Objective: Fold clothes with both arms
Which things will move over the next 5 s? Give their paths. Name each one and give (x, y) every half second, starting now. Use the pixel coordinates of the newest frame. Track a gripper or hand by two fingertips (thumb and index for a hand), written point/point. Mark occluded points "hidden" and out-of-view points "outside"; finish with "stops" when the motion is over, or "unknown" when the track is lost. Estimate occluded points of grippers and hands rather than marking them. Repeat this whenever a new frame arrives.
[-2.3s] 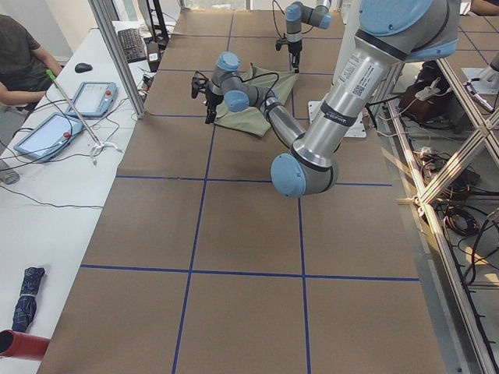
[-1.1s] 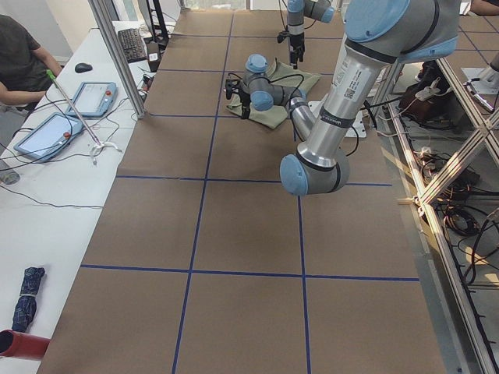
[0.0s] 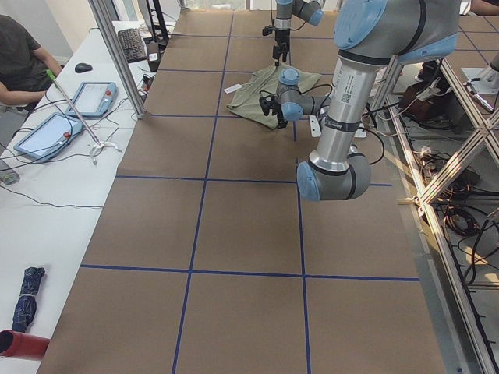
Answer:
olive green shirt: (271, 95) (271, 95) (271, 96) (262, 104) (251, 115) (241, 118) (230, 118) (225, 118) stops
person's hand: outside outside outside outside outside outside outside outside outside (42, 71)/(44, 76) (34, 61)/(35, 66)
robot's left gripper: (274, 130)/(269, 119) (272, 131)/(269, 124) (269, 128)/(269, 127) (243, 132)/(243, 131) (198, 139)/(198, 139) (174, 125)/(174, 125) (169, 124)/(169, 117) (166, 129)/(170, 114) (184, 135)/(189, 119) (193, 124)/(199, 108) (196, 123)/(201, 106)
robot's right gripper: (277, 67)/(284, 63) (276, 67)/(283, 63) (276, 68)/(283, 63) (275, 67)/(282, 63) (272, 68)/(279, 64) (269, 71)/(276, 68) (266, 72)/(272, 68) (258, 83)/(262, 75) (256, 94)/(256, 84) (262, 104)/(260, 93) (265, 106)/(263, 95)

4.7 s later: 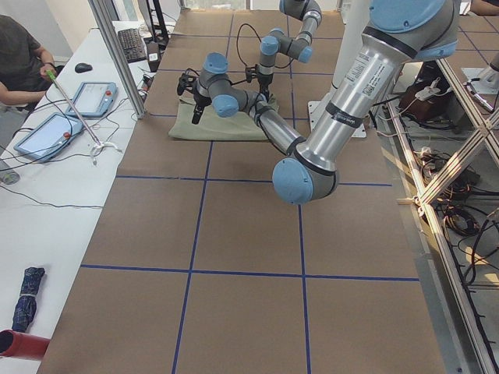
person's hand: (42, 71)/(44, 76) (28, 54)/(28, 59) (14, 37)/(13, 41) (5, 26)/(2, 30) (22, 53)/(19, 58) outside outside outside outside outside outside
robot's right gripper: (264, 105)/(261, 94) (266, 106)/(264, 95) (267, 106)/(265, 95) (267, 98)/(265, 87) (267, 90)/(265, 79) (250, 92)/(249, 82) (237, 102)/(237, 91) (235, 105)/(235, 93) (237, 105)/(236, 93) (237, 102)/(237, 90) (240, 89)/(240, 78)

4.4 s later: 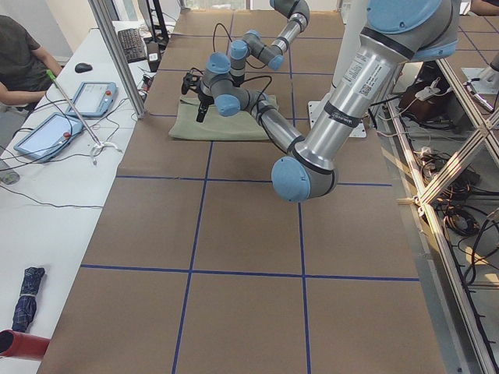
robot's left gripper: (199, 121)/(204, 105) (201, 120)/(206, 104) (202, 120)/(207, 104) (201, 120)/(206, 103) (201, 119)/(206, 102) (201, 118)/(207, 102) (201, 118)/(207, 102) (222, 118)/(224, 101) (257, 124)/(253, 108) (268, 136)/(262, 121) (276, 140)/(269, 125)
robot's right gripper: (237, 103)/(237, 91) (240, 90)/(239, 79) (234, 88)/(234, 77) (219, 97)/(219, 86) (210, 99)/(211, 87) (207, 95)/(207, 84) (204, 93)/(205, 81) (218, 85)/(219, 75) (247, 80)/(249, 71) (258, 82)/(260, 73) (259, 83)/(261, 74)

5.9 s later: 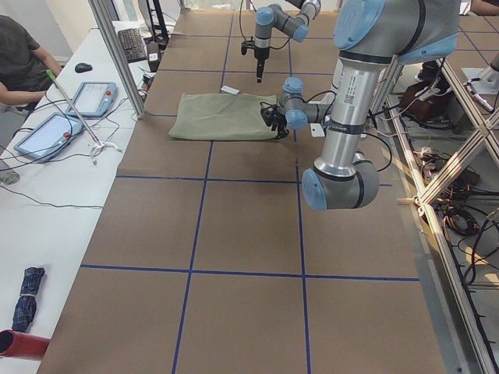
olive green shirt: (225, 118) (225, 118) (225, 118) (226, 118) (228, 118) (229, 118) (229, 118) (230, 118) (232, 118) (235, 118) (239, 118)
robot's left gripper: (278, 139)/(273, 131) (276, 139)/(273, 133) (276, 135)/(276, 135) (280, 131)/(279, 131) (282, 130)/(282, 130) (284, 130)/(284, 129) (284, 128)/(284, 127) (284, 128)/(284, 127) (284, 127)/(284, 127) (284, 127)/(284, 126) (295, 119)/(295, 119)
robot's right gripper: (259, 83)/(261, 74) (260, 83)/(261, 74) (261, 84)/(262, 75) (270, 91)/(273, 82) (277, 99)/(284, 91) (274, 102)/(282, 93) (271, 102)/(279, 94) (271, 103)/(278, 96) (274, 102)/(276, 100) (274, 100)/(275, 99) (280, 93)/(281, 93)

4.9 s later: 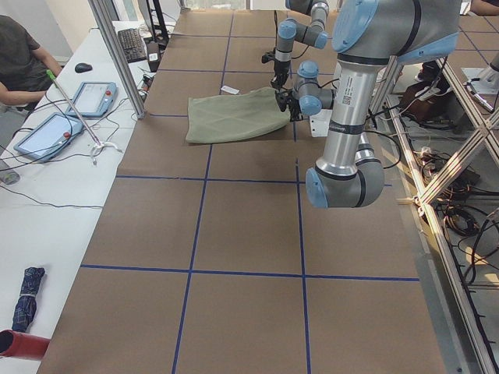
olive green shirt: (237, 118) (242, 118) (244, 118) (235, 119) (229, 120) (226, 120) stops
robot's left gripper: (291, 122)/(290, 121) (303, 115)/(303, 114) (280, 106)/(280, 106) (250, 109)/(250, 109) (232, 110)/(232, 109) (205, 118)/(203, 112) (191, 124)/(188, 108) (188, 133)/(189, 117) (188, 138)/(190, 122) stops
robot's right gripper: (277, 96)/(277, 95) (289, 89)/(290, 88) (271, 83)/(272, 83) (243, 81)/(244, 81) (222, 88)/(223, 88) (210, 93)/(214, 92) (204, 91)/(217, 88) (217, 99)/(229, 94) (225, 111)/(232, 102) (209, 111)/(215, 101) (194, 102)/(200, 92)

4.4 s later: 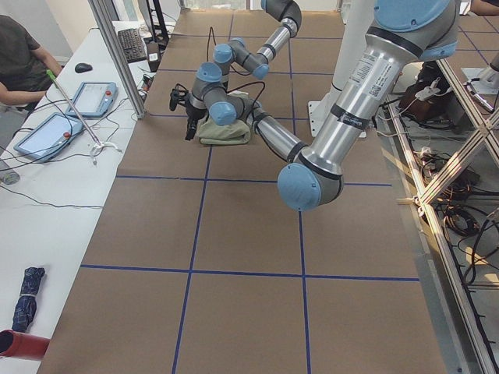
robot's left gripper: (188, 139)/(190, 123) (188, 138)/(190, 122) (186, 144)/(190, 127) (173, 176)/(186, 160) (164, 213)/(183, 197) (174, 243)/(193, 222) (193, 277)/(208, 252) (200, 285)/(213, 259) (203, 281)/(215, 255) stops
robot's right gripper: (212, 112)/(218, 102) (196, 103)/(201, 94) (190, 89)/(195, 79) (202, 51)/(204, 42) (223, 16)/(222, 8) (241, 8)/(239, 1) (252, 7)/(251, 0) (256, 7)/(256, 1) (257, 7)/(257, 2) (251, 5)/outside (250, 6)/(251, 0)

